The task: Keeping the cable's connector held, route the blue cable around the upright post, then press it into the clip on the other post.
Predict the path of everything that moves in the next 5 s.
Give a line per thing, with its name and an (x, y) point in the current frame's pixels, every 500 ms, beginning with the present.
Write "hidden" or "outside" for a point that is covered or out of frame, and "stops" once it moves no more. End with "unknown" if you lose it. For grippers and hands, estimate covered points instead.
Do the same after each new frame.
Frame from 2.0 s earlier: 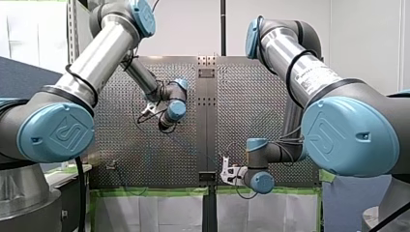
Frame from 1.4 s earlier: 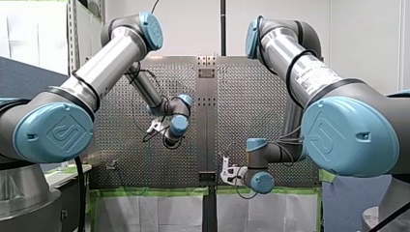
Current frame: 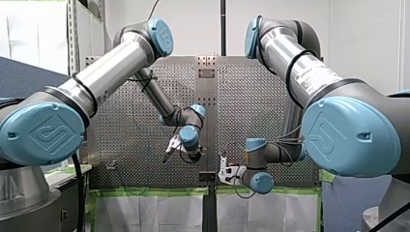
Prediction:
robot's left gripper: (198, 156) (204, 163) (212, 165) (211, 163) (210, 161) (210, 163) (211, 160) (213, 161) (211, 158) (210, 158) (213, 161)
robot's right gripper: (234, 170) (235, 170) (234, 170) (234, 169) (236, 170) (243, 168) (249, 165) (252, 163) (255, 162) (256, 162) (260, 162)

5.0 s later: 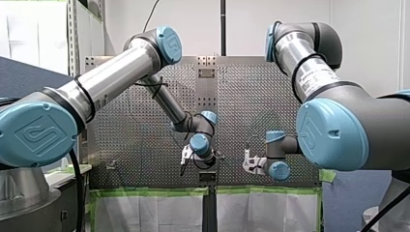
thin blue cable: (166, 153) (168, 153) (167, 153) (168, 152) (168, 152) (168, 154) (168, 157) (167, 158) (168, 158) (173, 169) (181, 186)

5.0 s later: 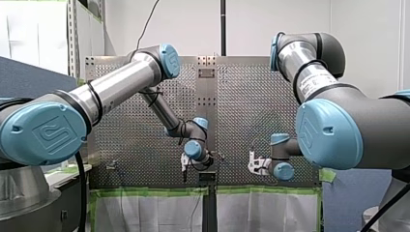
thin blue cable: (181, 186) (184, 193) (187, 196) (190, 196) (193, 195) stops
robot's left gripper: (211, 161) (208, 158) (208, 158) (214, 161) (213, 160) (215, 164) (216, 164) (220, 162) (220, 160) (221, 159) (216, 152)

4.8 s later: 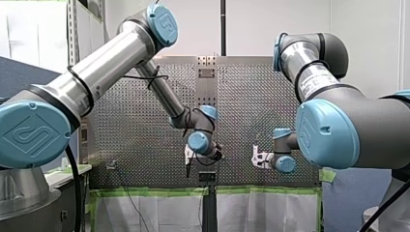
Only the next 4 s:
robot's left gripper: (219, 154) (209, 150) (199, 150) (190, 143) (182, 134) (175, 126) stops

